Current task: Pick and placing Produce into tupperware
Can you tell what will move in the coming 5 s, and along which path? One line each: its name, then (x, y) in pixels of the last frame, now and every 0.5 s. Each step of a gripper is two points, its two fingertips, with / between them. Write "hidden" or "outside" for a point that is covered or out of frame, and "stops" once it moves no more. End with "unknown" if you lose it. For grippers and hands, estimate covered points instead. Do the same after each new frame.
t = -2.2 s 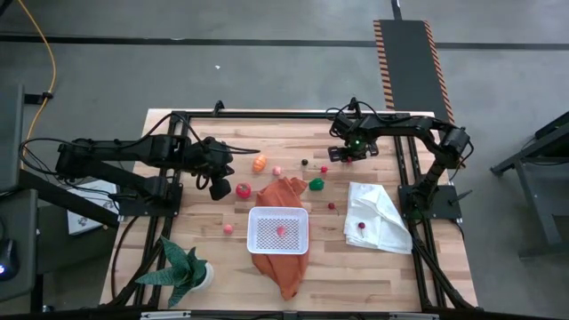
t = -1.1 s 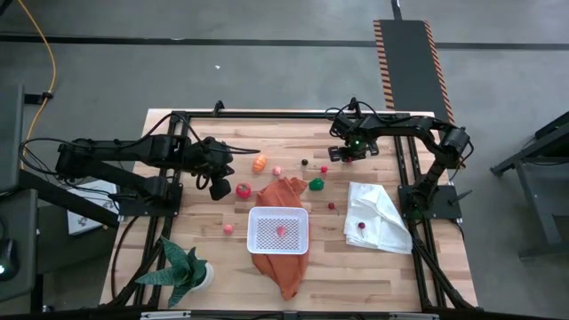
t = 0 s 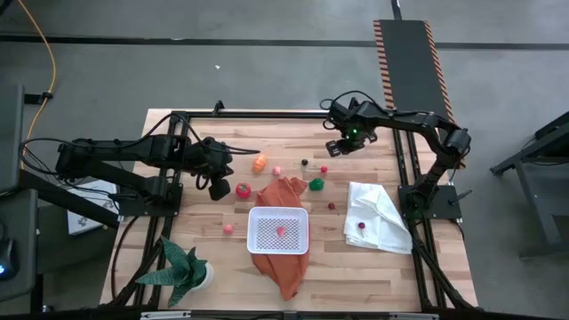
small red fruit: hidden hidden hidden (337, 145) (327, 164) (315, 178) (303, 191) hidden hidden hidden hidden
robot's left gripper: (233, 172)/(233, 172) (232, 172)/(232, 172) (232, 172)/(232, 172) (232, 172)/(232, 172) (232, 173)/(232, 173) (232, 180)/(232, 180) (230, 193)/(230, 193) (218, 195)/(218, 195) (211, 193)/(211, 194) stops
robot's right gripper: (344, 154)/(348, 153) (340, 145)/(344, 144) (338, 134)/(341, 132) (334, 149)/(336, 146) (328, 173)/(328, 169) (314, 192)/(314, 187) (300, 199)/(300, 194) (290, 208)/(290, 203) (284, 222)/(286, 217) (288, 227)/(290, 222) (290, 229)/(293, 225)

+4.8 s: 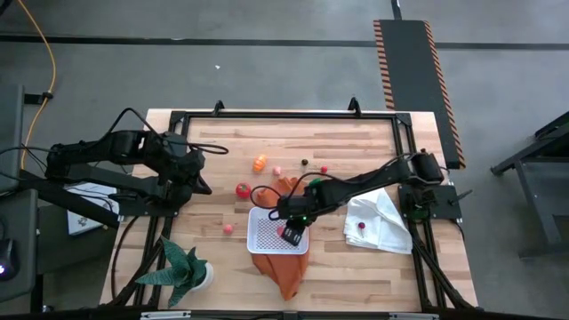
robot's right gripper: (290, 228)/(292, 224) (292, 230)/(294, 226) (290, 231)/(294, 225) (281, 229)/(286, 222) (280, 210)/(285, 201) (303, 202)/(308, 194) (320, 198)/(327, 192) (321, 205)/(330, 200) (328, 218)/(338, 215) (336, 236)/(347, 235) (343, 247)/(354, 247)

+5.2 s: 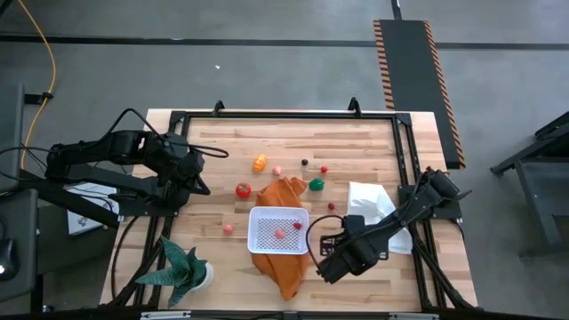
robot's right gripper: (346, 245)/(357, 245) (362, 230)/(372, 231) (357, 226)/(366, 228) (356, 220)/(365, 222) (357, 222)/(366, 223) (357, 222)/(366, 223) (357, 223)/(366, 225) stops

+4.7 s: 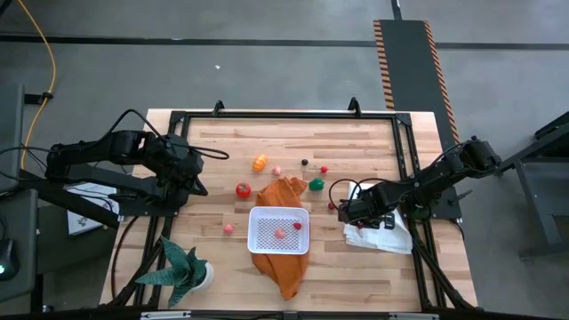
dark red cherry: (360, 226) (360, 226) (360, 227) (360, 227) hidden hidden hidden hidden (306, 191) (303, 191) (294, 196)
robot's left gripper: (207, 195)/(207, 195) (207, 195)/(207, 195) (206, 195)/(206, 195) (206, 195)/(206, 195) (206, 195)/(206, 195) (206, 195)/(206, 195) (212, 193)/(212, 193) (220, 186)/(220, 187) (225, 179)/(225, 179) (229, 181)/(229, 181) (230, 180)/(230, 180)
robot's right gripper: (355, 225)/(363, 227) (354, 228)/(362, 230) (355, 227)/(363, 228) (357, 227)/(361, 228) (355, 227)/(358, 228) (349, 220)/(352, 220) (333, 206)/(336, 206) (316, 197)/(319, 195) (306, 194)/(306, 191) (304, 195)/(303, 192) (297, 198)/(297, 194)

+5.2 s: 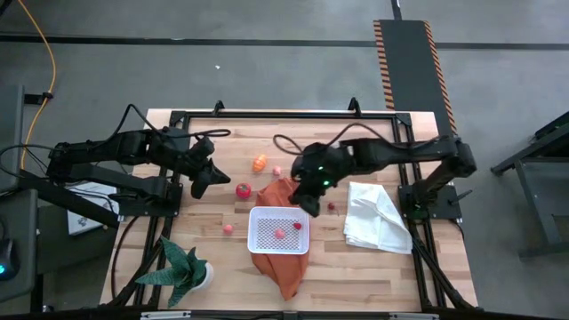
dark red cherry: (291, 198) hidden hidden hidden hidden hidden (276, 227) stops
robot's left gripper: (230, 181)/(230, 181) (226, 184)/(226, 184) (219, 185)/(219, 185) (212, 183)/(212, 183) stops
robot's right gripper: (291, 202)/(292, 199) (271, 205)/(274, 203) (279, 206)/(284, 205) (276, 217)/(281, 217) (275, 228)/(279, 228) (276, 228)/(280, 228) (274, 227)/(281, 227) (271, 227)/(278, 227) (273, 219)/(281, 218) (286, 209)/(294, 208) (292, 196)/(300, 195)

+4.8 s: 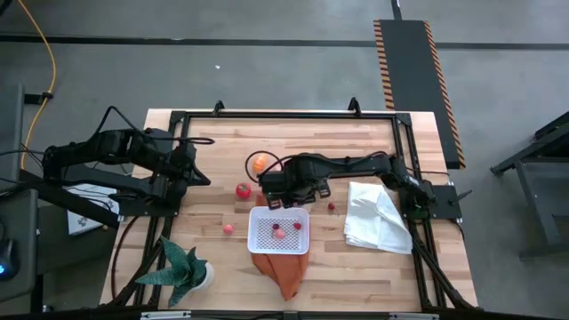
robot's right gripper: (292, 203)/(300, 201) (299, 177)/(307, 175) (339, 188)/(347, 187) (341, 193)/(349, 192) (335, 196)/(343, 195) (331, 199)/(339, 199) (326, 203)/(333, 202) (326, 204)/(333, 203) (329, 208)/(336, 207) stops

